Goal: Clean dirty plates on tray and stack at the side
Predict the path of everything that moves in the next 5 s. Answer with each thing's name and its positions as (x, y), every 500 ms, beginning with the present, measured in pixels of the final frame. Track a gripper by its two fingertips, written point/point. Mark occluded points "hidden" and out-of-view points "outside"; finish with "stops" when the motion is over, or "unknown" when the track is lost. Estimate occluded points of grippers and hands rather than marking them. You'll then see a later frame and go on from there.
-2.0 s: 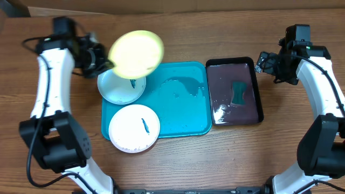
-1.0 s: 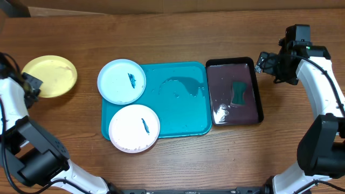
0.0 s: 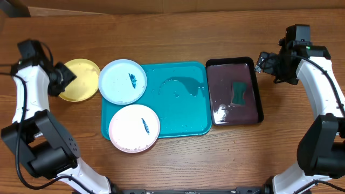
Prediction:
light blue plate: (123, 82) (123, 82) (123, 82) (124, 82) (130, 82) (152, 85) (174, 89) (179, 89) (178, 89) (176, 91) (175, 92)
robot's left gripper: (65, 87)/(74, 77) (97, 88)/(106, 82) (101, 95)/(107, 92) (101, 94)/(104, 92) (108, 91)/(108, 91) (137, 88)/(137, 88) (154, 92)/(156, 91) (153, 91)/(157, 90) (154, 92)/(154, 92) (152, 95)/(152, 95) (151, 96)/(151, 96)
robot's right gripper: (257, 68)/(282, 76) (257, 68)/(282, 76) (257, 68)/(282, 76) (257, 68)/(282, 76) (257, 68)/(282, 76) (257, 68)/(282, 76) (257, 68)/(282, 76) (257, 68)/(282, 76) (252, 70)/(276, 78) (228, 89)/(244, 91) (227, 95)/(245, 96)

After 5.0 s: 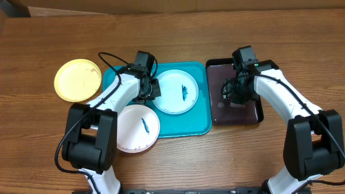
robot's right gripper: (227, 95)/(245, 96) (235, 102)/(236, 102) (226, 98)/(242, 98) (225, 97)/(240, 98) (223, 93)/(241, 94) (224, 90)/(243, 91) (230, 92)/(241, 92) (233, 96)/(239, 96) (230, 97)/(241, 97) (235, 98)/(236, 98) (237, 93)/(237, 93)

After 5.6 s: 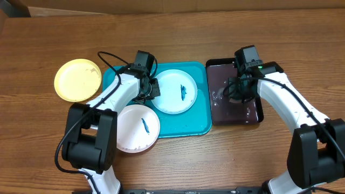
green sponge: (236, 92) (236, 92) (236, 93) (236, 87) (206, 70) hidden (187, 91) (187, 92) (188, 94) (185, 94) (180, 95)
robot's right gripper: (237, 93)/(237, 93) (236, 92)/(236, 92) (236, 95)/(236, 95) (236, 87)/(237, 87) (205, 74)/(206, 73) (188, 85)/(188, 84) (190, 85)/(190, 85) (192, 87)/(192, 87) (189, 90)/(190, 90) (185, 93)/(185, 93) (178, 98)/(178, 98)

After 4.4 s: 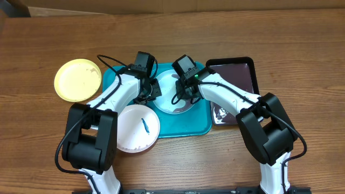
green sponge: (187, 93) (181, 95) (174, 98) (172, 90) (171, 78) (170, 79) (166, 88) (172, 86) (189, 78) (205, 69) (237, 81)
robot's right gripper: (186, 93)/(186, 93) (179, 97)/(180, 97) (172, 101)/(172, 101) (174, 87)/(174, 87) (173, 78)/(173, 78) (171, 82)/(171, 82) (168, 91)/(168, 91) (176, 88)/(176, 88) (187, 83)/(187, 83) (208, 73)/(208, 73) (239, 82)/(239, 82)

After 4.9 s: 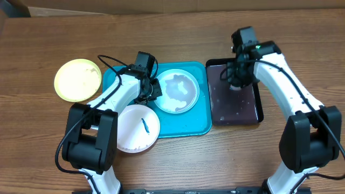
light blue plate: (176, 91) (176, 91) (176, 91) (176, 91) (177, 87) (178, 77) (189, 59) (205, 60) (218, 61) (230, 58) (232, 57)
green sponge: (236, 80) (239, 86) (237, 92) (237, 91) (237, 91) (237, 91) (237, 91) (237, 91) hidden hidden hidden
robot's left gripper: (153, 97)/(153, 97) (153, 97)/(153, 97) (152, 98)/(154, 97) (150, 99)/(155, 97) (154, 96)/(154, 96) (155, 78)/(155, 78) (161, 53)/(162, 53) (180, 55)/(180, 55) (204, 53)/(204, 53) (217, 49)/(217, 49) (223, 44)/(223, 44)
robot's right gripper: (237, 80)/(238, 80) (241, 86)/(241, 86) (230, 94)/(247, 93) (254, 65)/(279, 71) (269, 66)/(294, 77) stops

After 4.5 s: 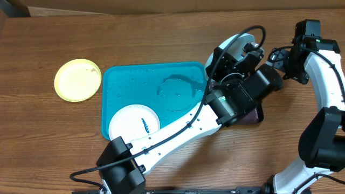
light blue plate: (230, 58) (232, 57) (233, 57) (226, 55) (207, 52) (178, 54) (135, 64) (93, 74) (77, 79) stops
robot's left gripper: (217, 49)/(217, 49) (223, 44)/(223, 44) (223, 44)/(223, 44) (219, 44)/(219, 44) (201, 54)/(201, 54) (132, 48)/(132, 48) (58, 79)/(58, 79) (58, 93)/(58, 93) (54, 98)/(65, 85) (93, 94)/(102, 83) (118, 104)/(129, 97)
robot's right gripper: (269, 66)/(294, 77) (269, 66)/(294, 77) (269, 66)/(294, 77) (269, 66)/(294, 77) (269, 66)/(294, 77) (269, 66)/(294, 77) (269, 66)/(294, 77) (269, 66)/(294, 77) (269, 66)/(294, 77) (269, 66)/(294, 77) (260, 67)/(283, 79)

